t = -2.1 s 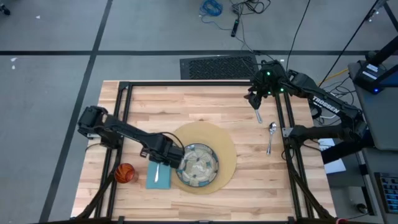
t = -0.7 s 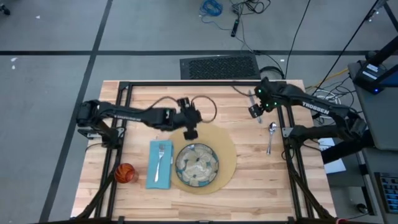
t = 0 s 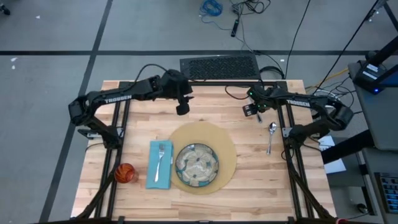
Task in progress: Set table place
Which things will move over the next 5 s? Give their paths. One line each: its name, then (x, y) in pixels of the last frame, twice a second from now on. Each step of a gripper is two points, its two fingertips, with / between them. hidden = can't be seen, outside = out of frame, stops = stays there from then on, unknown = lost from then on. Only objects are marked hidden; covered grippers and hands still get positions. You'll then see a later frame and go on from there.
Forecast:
silver table knife: (255, 107) (255, 107) (254, 107) (249, 122) (246, 137) (244, 150) (242, 163) (242, 160) (241, 158) stops
robot's left gripper: (193, 92)/(194, 97) (187, 89)/(188, 94) (181, 87)/(182, 93) (179, 86)/(180, 92) (178, 87)/(179, 92) (178, 87)/(179, 93) (177, 89)/(177, 95) (177, 89)/(177, 95) (176, 90)/(177, 95) stops
robot's right gripper: (252, 110)/(257, 109) (253, 110)/(258, 109) (254, 112)/(255, 112) (251, 123)/(252, 123) (246, 141)/(246, 141) (241, 156)/(242, 156) (242, 166)/(243, 166) (242, 161)/(243, 161) (241, 161)/(244, 161) (242, 158)/(248, 156) (239, 155)/(244, 153)

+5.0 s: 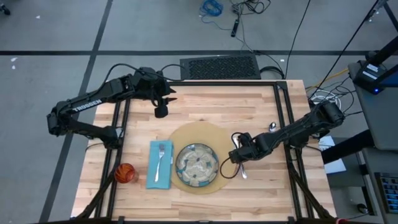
robot's right gripper: (239, 155)/(244, 153) (238, 159)/(243, 157) (239, 160)/(243, 158) (238, 160)/(239, 159) (240, 160)/(241, 160) (243, 160)/(244, 159) (243, 160)/(244, 159) (243, 161)/(244, 160) (241, 162)/(243, 160) (252, 149)/(256, 146) (267, 136)/(271, 135)

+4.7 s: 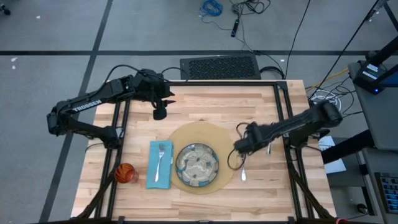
silver spoon: (271, 137) (271, 137) (271, 137) (271, 137) (272, 137) (272, 138) (272, 138) (252, 139) (255, 152) (254, 157) (256, 160)
robot's right gripper: (261, 141)/(264, 139) (264, 134)/(268, 133) (263, 142)/(266, 141) (267, 136)/(270, 135) (269, 134)/(273, 133) (272, 137)/(276, 136) (270, 137)/(270, 136) (251, 136)/(251, 136) (256, 155)/(256, 155) (255, 153)/(255, 153) (255, 156)/(255, 156)

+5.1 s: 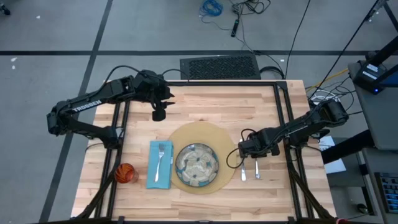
orange translucent cup: (126, 174) (126, 174) (126, 174) (126, 174) (126, 174) (126, 174) (126, 174) (127, 173) (137, 169) (159, 151) (167, 143)
robot's left gripper: (175, 97)/(175, 103) (175, 97)/(175, 103) (178, 94)/(178, 100) (150, 110)/(152, 115) (128, 130)/(131, 134) (119, 156)/(121, 160) (119, 163)/(121, 168) (120, 166)/(122, 170) (134, 162)/(134, 162) (153, 143)/(153, 143) (159, 135)/(159, 135)
robot's right gripper: (255, 156)/(256, 156) (254, 156)/(257, 156) (246, 136)/(250, 135) (232, 131)/(234, 127) (193, 128)/(194, 125) (191, 134)/(191, 131) (191, 134)/(191, 131) (192, 135)/(192, 132) (192, 136)/(193, 132) (189, 152)/(189, 147) (187, 147)/(187, 136)

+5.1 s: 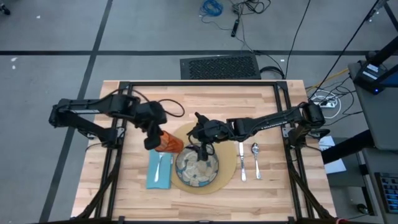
orange translucent cup: (169, 142) (175, 137) (180, 137) (179, 137) (177, 136) (177, 135) (182, 133) (197, 129) (216, 125) (229, 115) (237, 111)
robot's left gripper: (162, 134)/(162, 134) (175, 128)/(175, 128) (180, 128)/(180, 128) (179, 128)/(179, 128) (174, 128)/(174, 130) (174, 126)/(174, 128) (166, 123)/(166, 125) (160, 115)/(160, 118) (159, 114)/(160, 117) (160, 112)/(161, 114) (166, 108)/(166, 110)
robot's right gripper: (186, 147)/(187, 135) (186, 146)/(188, 131) (183, 147)/(184, 132) (182, 145)/(183, 131) (183, 144)/(184, 131) (183, 144)/(184, 130) (188, 141)/(190, 128) (201, 134)/(203, 124) (210, 129)/(211, 124) (219, 107)/(220, 103) (242, 84)/(242, 79)

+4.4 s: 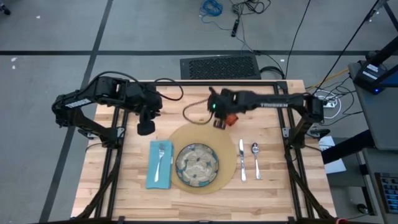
orange translucent cup: (228, 116) (235, 111) (243, 107) (251, 103) (253, 102) (255, 101) (253, 106) (248, 114) (244, 124) (238, 130) (242, 125)
robot's left gripper: (160, 113)/(160, 115) (162, 109)/(162, 112) (170, 100)/(170, 102) (178, 98)/(178, 100) (197, 93)/(197, 95) (218, 91)/(218, 92) (215, 92)/(215, 93) (216, 113)/(216, 114) (219, 126)/(219, 127) (221, 130)/(221, 131) (230, 127)/(230, 130)
robot's right gripper: (216, 114)/(217, 110) (242, 93)/(243, 88) (240, 92)/(240, 89) (250, 91)/(250, 89) (251, 85)/(253, 84) (261, 92)/(264, 91) (257, 97)/(257, 97) (265, 98)/(265, 98) (259, 124)/(259, 124) (256, 119)/(256, 119) (256, 116)/(256, 116)

